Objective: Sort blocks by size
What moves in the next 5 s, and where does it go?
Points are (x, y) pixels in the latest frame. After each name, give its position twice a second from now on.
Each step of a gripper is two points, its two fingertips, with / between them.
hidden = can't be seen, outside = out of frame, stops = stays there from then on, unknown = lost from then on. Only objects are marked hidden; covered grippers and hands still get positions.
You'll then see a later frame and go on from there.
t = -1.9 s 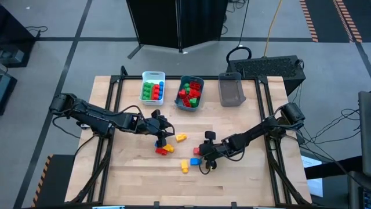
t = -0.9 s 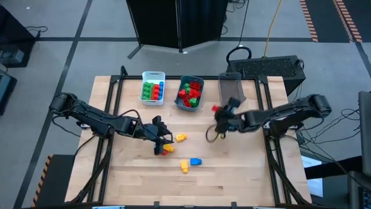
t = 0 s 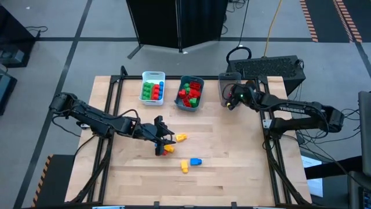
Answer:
blue block: (196, 161) (196, 161) (196, 161) (196, 161) (196, 161) (196, 161) (197, 156) (204, 142) (218, 114) hidden hidden
robot's left gripper: (174, 134)/(175, 140) (173, 138)/(173, 144) (172, 144)/(173, 150) (179, 150)/(179, 157) (181, 152)/(181, 158) (181, 152)/(181, 158) (181, 151)/(181, 158) (180, 151)/(181, 157) (180, 148)/(181, 155) (179, 148)/(179, 154) (177, 143)/(178, 149)
robot's right gripper: (229, 93)/(234, 88) (216, 104)/(220, 98) (209, 131)/(211, 125) (204, 160)/(203, 153) (198, 168)/(196, 155) (195, 166)/(195, 156) (195, 162)/(194, 157) (204, 146)/(204, 141) (217, 115)/(219, 111) (228, 95)/(232, 91) (234, 90)/(239, 86)

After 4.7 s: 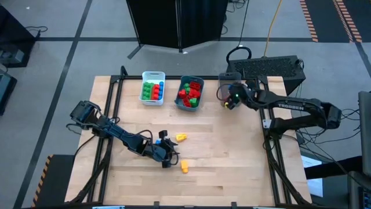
yellow block: (181, 138) (181, 138) (181, 138) (181, 138) (182, 138) (182, 138) (183, 139) (183, 139) (187, 131) (199, 115) hidden
blue block: (159, 143) hidden hidden hidden (161, 135) stops
robot's left gripper: (178, 146)/(179, 152) (176, 142)/(177, 148) (176, 139)/(177, 145) (176, 135)/(178, 141) (177, 135)/(179, 141) (180, 136)/(181, 141) (180, 138)/(181, 143) (181, 138)/(182, 144) (171, 136)/(173, 142) (163, 135)/(165, 141) (158, 134)/(160, 140)
robot's right gripper: (231, 91)/(235, 88) (234, 90)/(240, 86) (213, 105)/(216, 99) (197, 126)/(198, 119) (189, 137)/(189, 128) (185, 142)/(184, 131) (182, 144)/(181, 134) (182, 142)/(181, 137) (183, 136)/(183, 132) (195, 119)/(196, 115) (216, 103)/(217, 98)

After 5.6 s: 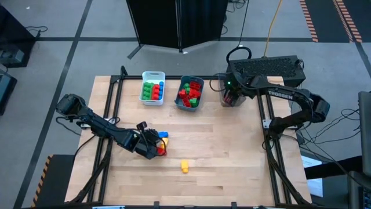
blue block: (163, 135) (163, 135) (163, 135) (168, 135) (174, 136) (177, 136) (178, 135) (180, 134) hidden hidden hidden
yellow block: (164, 143) (164, 143) (164, 143) (167, 144) (170, 145) (172, 146) (173, 146) stops
robot's left gripper: (156, 135)/(158, 140) (156, 133)/(159, 138) (156, 133)/(158, 139) (156, 131)/(158, 137) (170, 134)/(171, 140) (173, 135)/(174, 140) (175, 134)/(176, 140) (174, 135)/(175, 141) (171, 138)/(172, 144) stops
robot's right gripper: (232, 92)/(234, 88) (228, 90)/(233, 84) (203, 101)/(206, 94) (186, 129)/(187, 121) (182, 135)/(182, 127) (181, 140)/(181, 131) (177, 140)/(177, 130) (179, 139)/(180, 135) (192, 128)/(193, 124) (215, 109)/(216, 105) (224, 96)/(228, 92)

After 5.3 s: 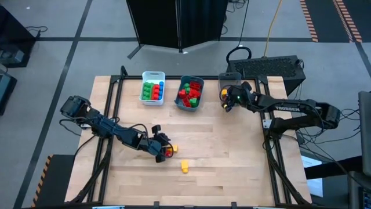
yellow block: (172, 149) (172, 148) (172, 148) (173, 148) (173, 148) (172, 148) (172, 147) (174, 146) (177, 141) (180, 135) (189, 126)
robot's right gripper: (225, 95)/(230, 90) (212, 108)/(215, 101) (201, 127)/(203, 119) (191, 141)/(191, 133) (181, 153)/(182, 144) (174, 154)/(175, 144) (174, 150)/(175, 144) (175, 149)/(175, 145) (178, 146)/(178, 142) (183, 138)/(184, 134) (191, 129)/(192, 124)

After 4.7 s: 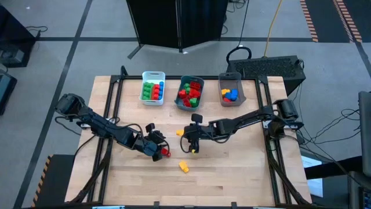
yellow block: (181, 133) (195, 122) (210, 111) (221, 98) (227, 90) (227, 91) (227, 93) stops
robot's left gripper: (166, 138)/(167, 144) (165, 138)/(167, 144) (166, 137)/(167, 142) (166, 136)/(168, 141) (166, 137)/(167, 143) (165, 139)/(167, 145) (164, 142)/(165, 148) (162, 143)/(163, 149) (173, 146)/(173, 152) (176, 156)/(175, 163) (179, 157)/(177, 163)
robot's right gripper: (184, 136)/(184, 131) (197, 125)/(198, 121) (209, 114)/(211, 111) (220, 101)/(222, 98) (227, 92)/(231, 89) (228, 94)/(234, 89) (220, 97)/(225, 92) (205, 127)/(206, 120) (197, 152)/(195, 144) (194, 163)/(192, 155) (188, 171)/(183, 159)

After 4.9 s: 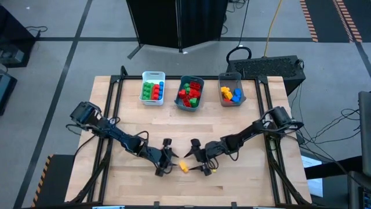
yellow block: (184, 167) (184, 167) (184, 167) (184, 167) (184, 167) (185, 166) (194, 154) hidden hidden hidden (230, 84)
robot's left gripper: (178, 159)/(177, 165) (179, 156)/(178, 162) (179, 156)/(178, 162) (179, 156)/(178, 162) (179, 156)/(177, 162) (178, 155)/(177, 161) (178, 154)/(177, 161) (177, 154)/(176, 161) (175, 152)/(175, 158) (171, 146)/(171, 153) (166, 149)/(166, 156)
robot's right gripper: (189, 169)/(185, 158) (187, 173)/(181, 161) (188, 172)/(181, 159) (187, 173)/(181, 161) (184, 174)/(178, 164) (185, 173)/(180, 164) (195, 159)/(191, 151) (210, 136)/(208, 126) (222, 107)/(223, 98) (230, 91)/(234, 83) (230, 84)/(237, 76)

